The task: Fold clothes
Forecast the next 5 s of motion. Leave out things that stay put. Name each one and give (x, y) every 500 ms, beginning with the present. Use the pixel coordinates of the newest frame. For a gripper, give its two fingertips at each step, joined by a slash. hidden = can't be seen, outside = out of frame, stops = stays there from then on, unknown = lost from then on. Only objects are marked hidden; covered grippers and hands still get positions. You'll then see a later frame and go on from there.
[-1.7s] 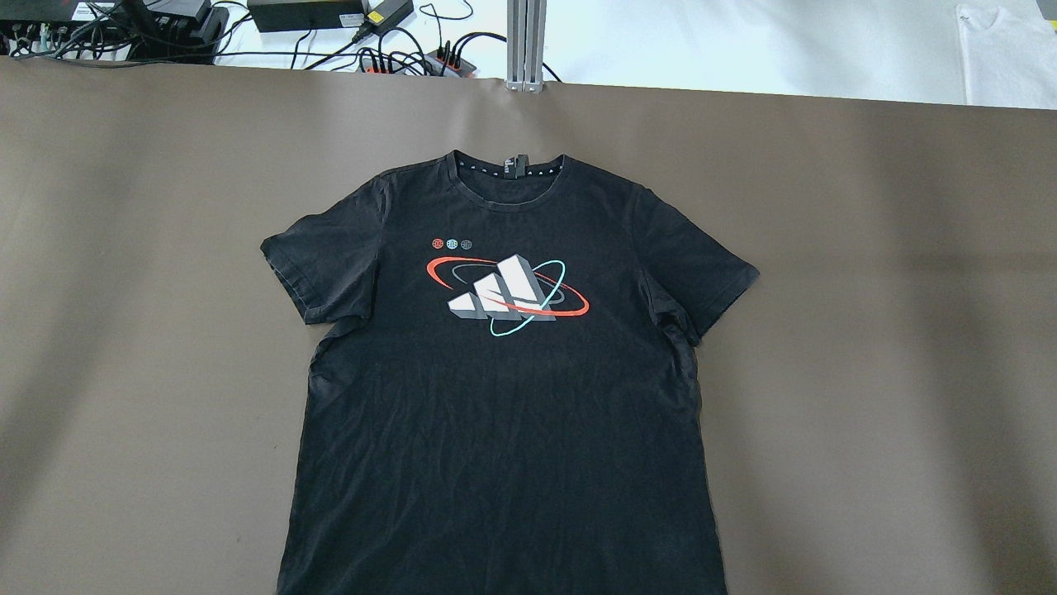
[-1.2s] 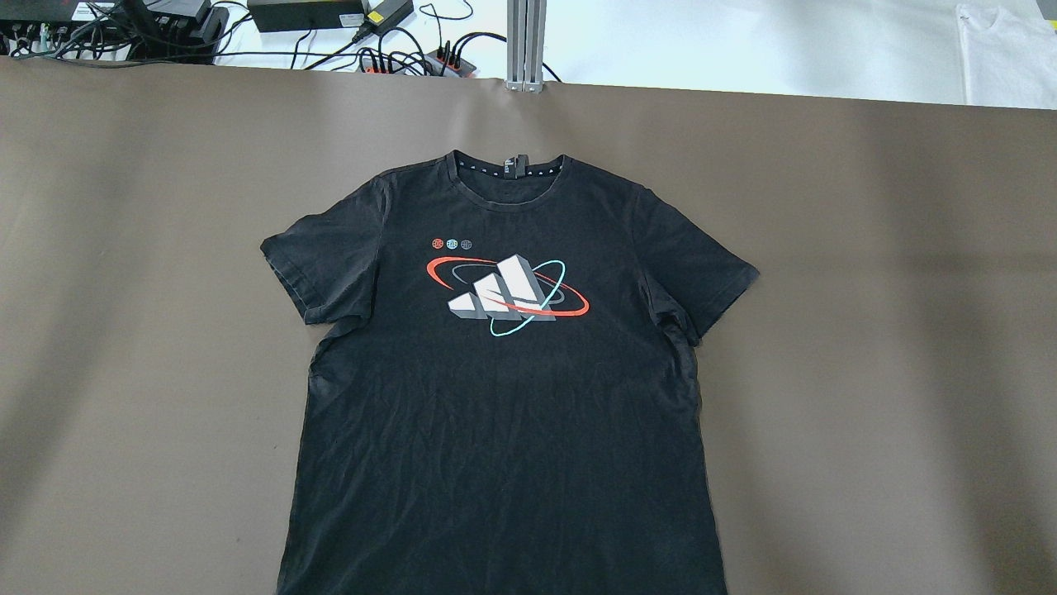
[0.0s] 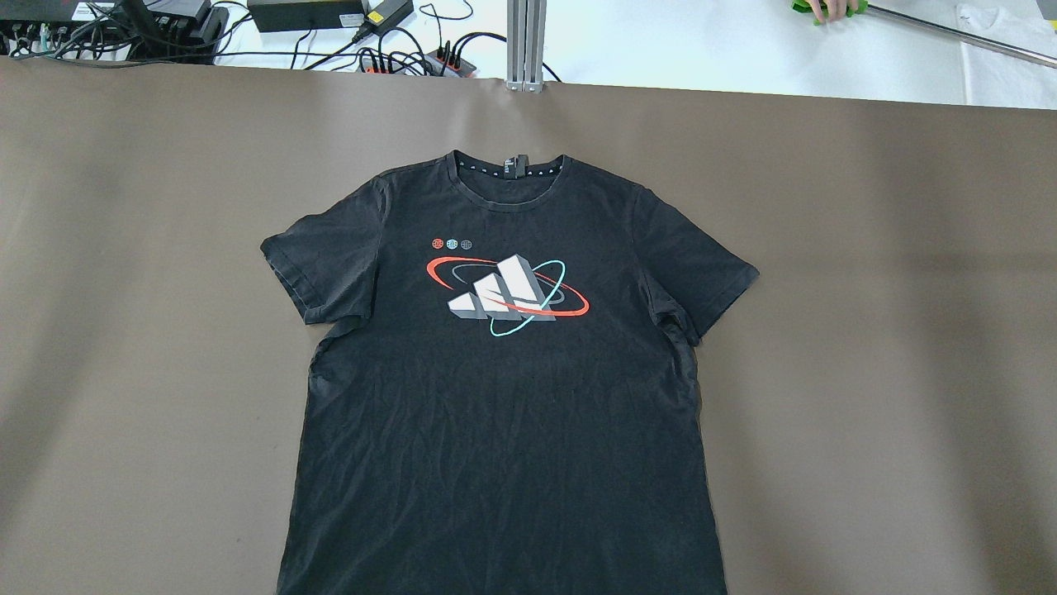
robot's left gripper: outside outside (26, 125)/(88, 139) (114, 131)/(171, 136) (155, 139)/(210, 140) (166, 144)/(221, 144) stops
robot's right gripper: outside outside outside (958, 221)/(1015, 206) (850, 239)/(899, 233) (783, 253)/(832, 248) (750, 262)/(799, 256) (740, 267)/(789, 261) (739, 275)/(784, 270) (743, 271)/(758, 270) (738, 264)/(739, 264)

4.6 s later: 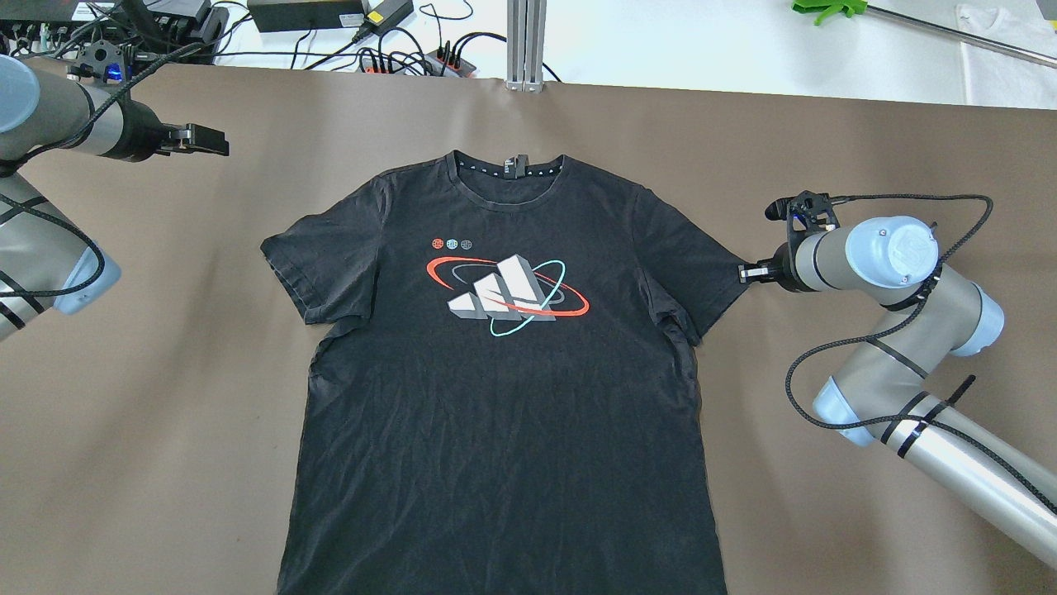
robot's left gripper: (169, 145)/(224, 146) (172, 142)/(227, 142) (174, 141)/(228, 142) (175, 141)/(230, 142) (179, 140)/(234, 141) (190, 137)/(245, 138) (235, 195)/(285, 202) (256, 232)/(304, 243) (255, 241)/(301, 253) (275, 243)/(295, 249) (290, 233)/(291, 233)
robot's right gripper: (744, 268)/(749, 268) (732, 260)/(733, 260) (677, 209)/(677, 209) (600, 186)/(601, 186) (565, 215)/(568, 215) (547, 202)/(598, 206) (564, 182)/(617, 189) (572, 178)/(624, 185) stops

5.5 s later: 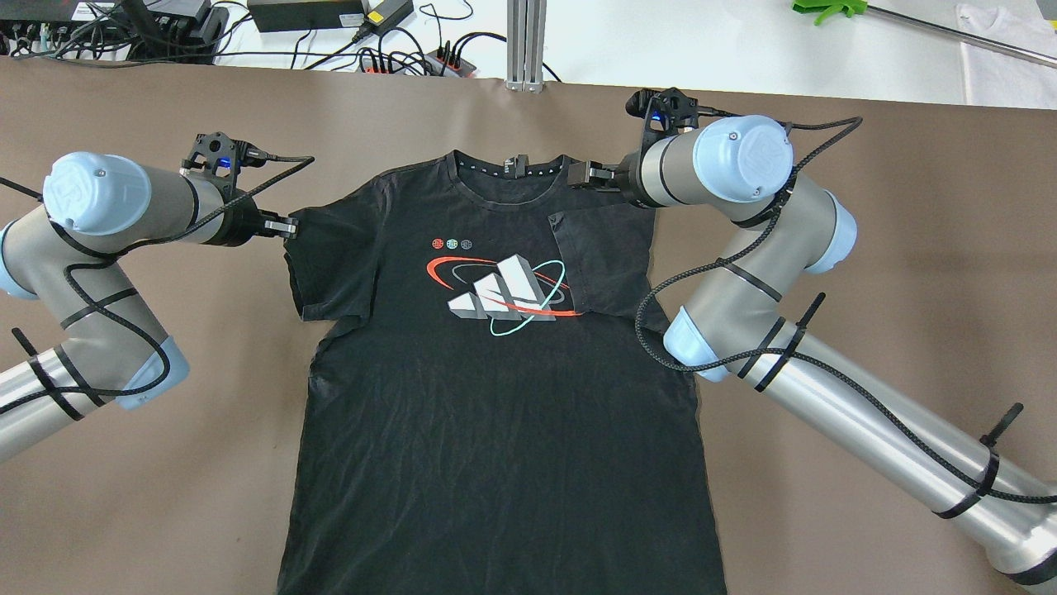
robot's left gripper: (313, 218)/(315, 219) (437, 209)/(438, 209) (461, 204)/(469, 203) (448, 198)/(497, 196) (378, 226)/(434, 220) (314, 310)/(368, 290) (301, 435)/(357, 414) (281, 481)/(339, 464) (275, 489)/(333, 473) stops
robot's right gripper: (578, 180)/(631, 188) (583, 184)/(636, 192) (588, 187)/(640, 194) (589, 188)/(641, 195) (597, 206)/(650, 214) (676, 292)/(731, 300) (776, 398)/(824, 408) (740, 501)/(786, 510) (713, 568)/(760, 571) outside outside

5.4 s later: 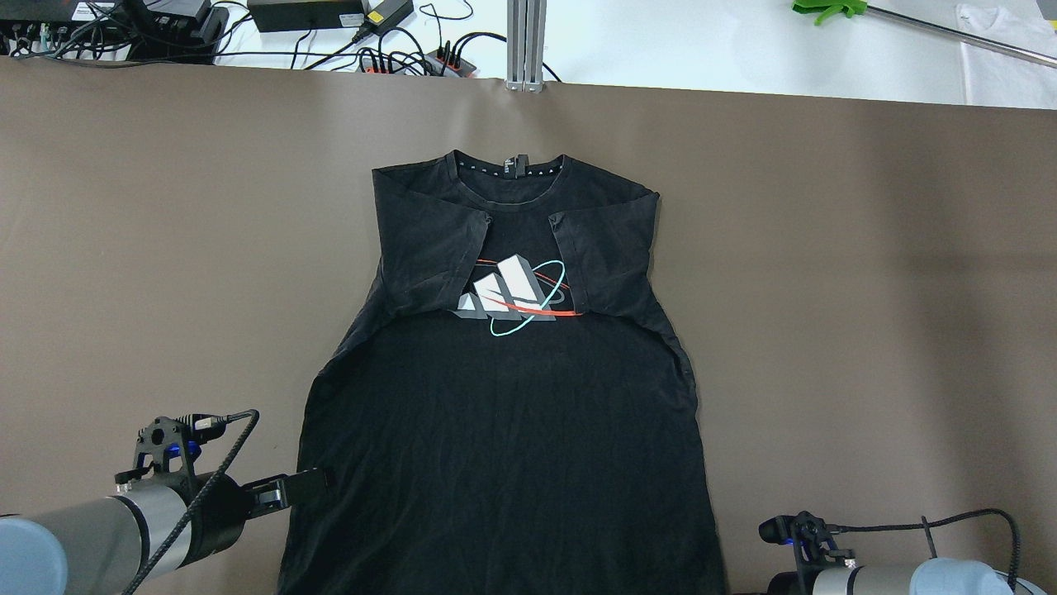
black printed T-shirt: (504, 390) (504, 390) (504, 390) (504, 390) (504, 390) (504, 390) (504, 390) (502, 391) (506, 396) (516, 433) (530, 453)
robot's left gripper: (275, 489)/(334, 475) (272, 534)/(330, 523) (264, 590)/(321, 583) outside/(315, 593) outside outside outside (310, 580)/(312, 580) (289, 551)/(291, 551) outside (239, 593)/(240, 593)
robot's right gripper: outside outside outside outside outside outside outside outside (705, 590)/(706, 591) outside outside

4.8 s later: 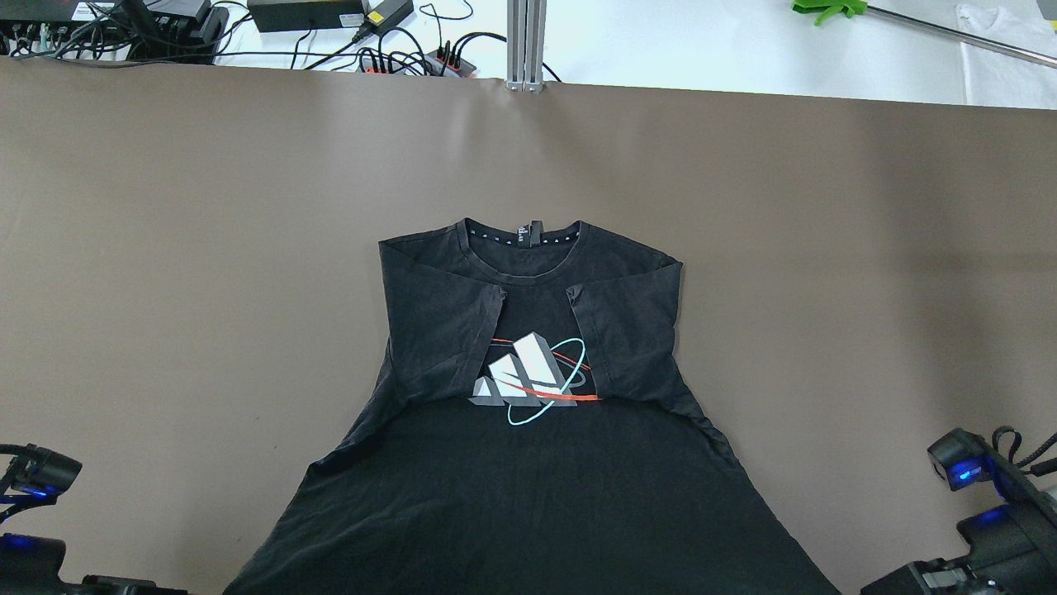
black printed T-shirt: (528, 453) (529, 447) (527, 424) (526, 381) (522, 367) (523, 356) (524, 351) (519, 340) (512, 332) stops
robot's left gripper: outside (259, 546)/(260, 546) (332, 416)/(333, 415) (330, 328)/(331, 327) (321, 300)/(323, 299) (338, 258)/(339, 257) (331, 236)/(332, 235) (321, 229)/(322, 229) (326, 222)/(327, 221) (335, 210)/(337, 209) (330, 205)/(331, 205)
robot's right gripper: outside (800, 525)/(801, 525) (747, 418)/(748, 419) (725, 364)/(726, 365) (728, 323)/(728, 324) (714, 290)/(715, 291) (720, 279)/(721, 280) (715, 271)/(716, 272) (707, 263)/(708, 264) (704, 256)/(705, 257) (709, 245)/(710, 246)

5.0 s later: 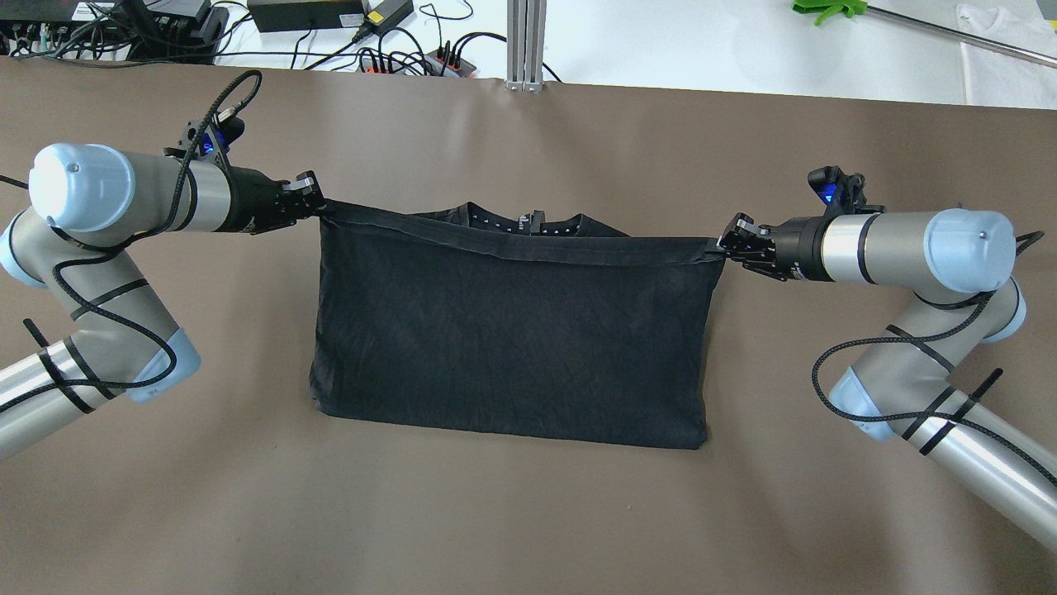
robot's left gripper: (330, 205)/(331, 205) (327, 200)/(328, 199) (333, 197)/(335, 196) (343, 196)/(344, 195) (327, 203)/(350, 188) (309, 198)/(352, 170) (312, 189)/(355, 160) stops
robot's right gripper: (708, 245)/(710, 246) (715, 240)/(716, 241) (717, 234)/(718, 235) (702, 223)/(703, 224) (695, 215)/(711, 232) (699, 237)/(733, 269) (702, 337)/(740, 366) (685, 399)/(725, 424) (674, 412)/(714, 435) (674, 420)/(694, 431) (677, 429)/(679, 430)

